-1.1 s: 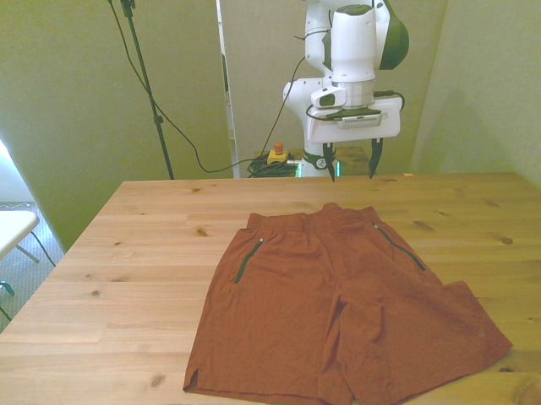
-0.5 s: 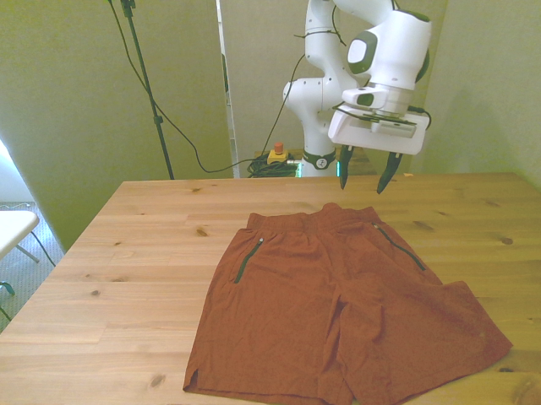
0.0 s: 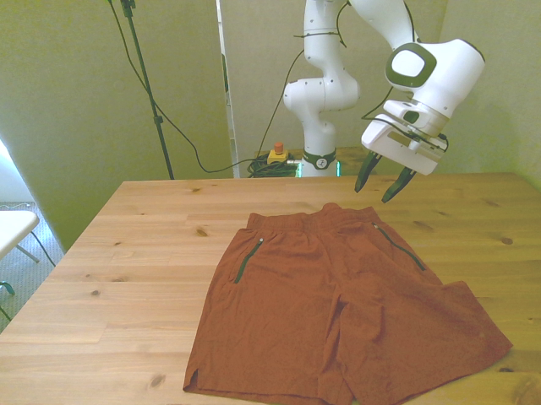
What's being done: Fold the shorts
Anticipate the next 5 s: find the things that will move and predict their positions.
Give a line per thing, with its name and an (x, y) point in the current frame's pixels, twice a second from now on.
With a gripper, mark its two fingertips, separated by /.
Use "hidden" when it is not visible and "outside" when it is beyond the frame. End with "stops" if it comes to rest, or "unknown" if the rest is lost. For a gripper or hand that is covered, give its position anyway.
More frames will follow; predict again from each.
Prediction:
rust-orange shorts: (335, 315) (335, 315) (335, 315) (335, 315) (337, 315) (339, 314) (341, 312) (327, 307) (312, 308) (308, 310) (308, 310)
gripper: (358, 189)/(383, 198) (356, 198)/(379, 206) (344, 205)/(368, 214) (352, 210)/(373, 218) (363, 213)/(375, 217) (372, 213)/(373, 213) (375, 186)/(375, 186) (326, 166)/(326, 166) (272, 208)/(272, 208) (263, 216)/(269, 217) (284, 180)/(303, 187)

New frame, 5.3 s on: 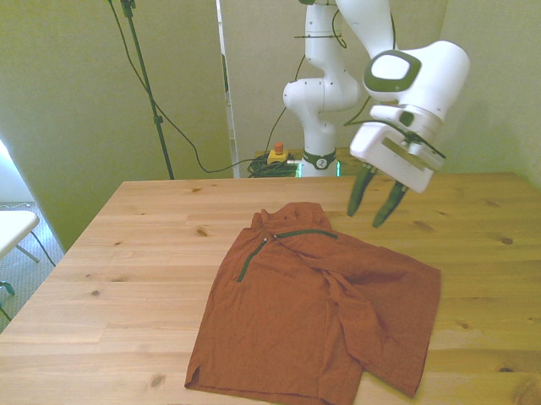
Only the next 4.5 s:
rust-orange shorts: (308, 310) (308, 310) (308, 310) (308, 310) (308, 310) (308, 310) (304, 310) (289, 313) (280, 314) (271, 315)
gripper: (358, 215)/(378, 224) (417, 253)/(433, 258) (412, 269)/(428, 272) (400, 274)/(419, 278) (412, 280)/(428, 282) (420, 282)/(425, 283) (420, 274)/(420, 274) (351, 247)/(351, 247) (249, 252)/(249, 252) (191, 296)/(200, 299)

